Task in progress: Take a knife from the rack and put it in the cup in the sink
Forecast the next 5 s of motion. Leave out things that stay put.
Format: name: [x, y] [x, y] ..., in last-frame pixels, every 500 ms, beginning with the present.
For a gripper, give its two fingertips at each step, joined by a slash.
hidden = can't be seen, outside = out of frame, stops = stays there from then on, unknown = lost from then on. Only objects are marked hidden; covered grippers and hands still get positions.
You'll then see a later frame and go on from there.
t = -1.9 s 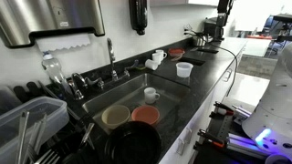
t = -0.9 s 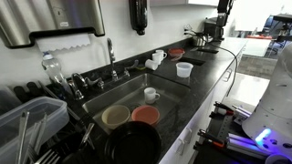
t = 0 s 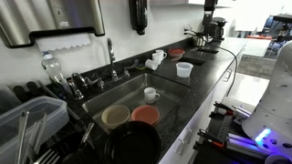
gripper: [208, 22]/[206, 25] [208, 22]/[207, 25] [195, 34]/[197, 33] [163, 41]/[161, 43] [160, 41]/[158, 42] [149, 41]/[145, 43] [119, 48]/[105, 51] [112, 47]/[95, 51] [95, 50]/[69, 53] [53, 73]/[5, 85] [43, 76]/outside

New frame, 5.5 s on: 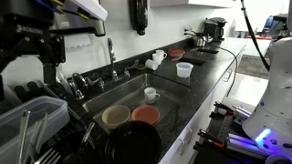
silver table knife: [21, 149] [21, 149] [21, 149] [21, 149] [21, 149] [19, 150] [14, 150] [9, 149] [3, 142] [0, 141] hidden
gripper: [49, 84]/outside [50, 100]/outside [51, 108]/[2, 127] [46, 108]/outside [46, 113]/outside [42, 119]/[13, 133] [25, 128]/[18, 131] [8, 129]/[5, 131] outside outside outside

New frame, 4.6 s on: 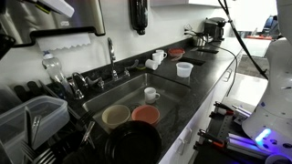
silver table knife: [0, 141] hidden [0, 108] [46, 85] [92, 62] [106, 63] [115, 67] [128, 67] [141, 67] [146, 68] [148, 68]
gripper: outside outside outside outside [74, 35]/[73, 35] [105, 51]/[104, 52] [105, 51]/[104, 52] [115, 50]/[115, 51] [130, 52]/[129, 53] [138, 55]/[138, 56] [138, 56]/[138, 56]

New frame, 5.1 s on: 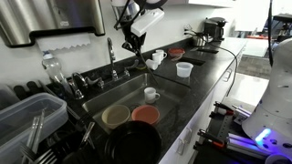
silver table knife: [148, 68] [148, 68] [147, 72] [145, 76] [144, 79] [144, 81] [144, 83] [143, 86] stops
gripper: [139, 55]/[138, 56] [140, 55]/[139, 55] [140, 62]/[140, 63] [137, 64]/[137, 65] [136, 69]/[136, 70] [135, 70]/[134, 71] [136, 73]/[136, 73] [138, 74]/[136, 76] [140, 72]/[134, 79] [140, 68]/[131, 77] [144, 59]/[133, 69]

